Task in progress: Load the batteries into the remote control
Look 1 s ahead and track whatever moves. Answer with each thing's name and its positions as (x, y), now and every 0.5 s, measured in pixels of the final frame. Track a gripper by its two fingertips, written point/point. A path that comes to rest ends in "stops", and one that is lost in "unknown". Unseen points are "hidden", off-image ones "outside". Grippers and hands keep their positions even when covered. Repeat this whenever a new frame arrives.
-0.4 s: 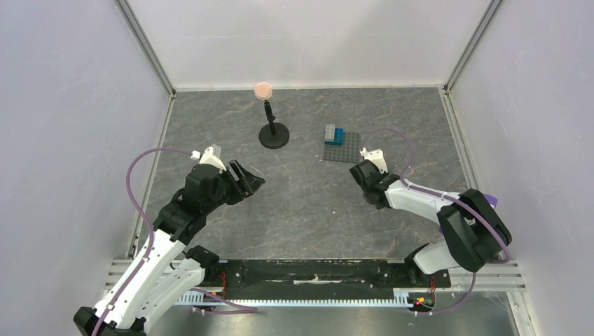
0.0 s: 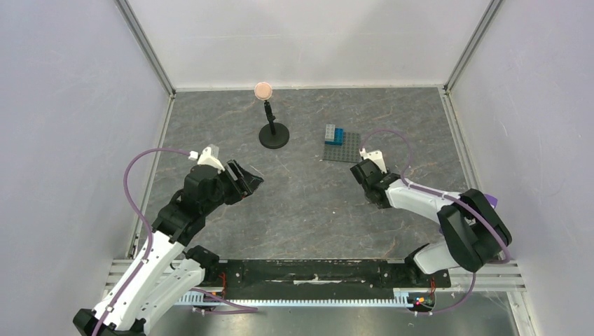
robot's left gripper: (247, 186)/(261, 179) (237, 192)/(254, 184) (212, 202)/(230, 195)
robot's right gripper: (377, 195)/(389, 193) (370, 173)/(399, 173) (432, 152)/(465, 164)

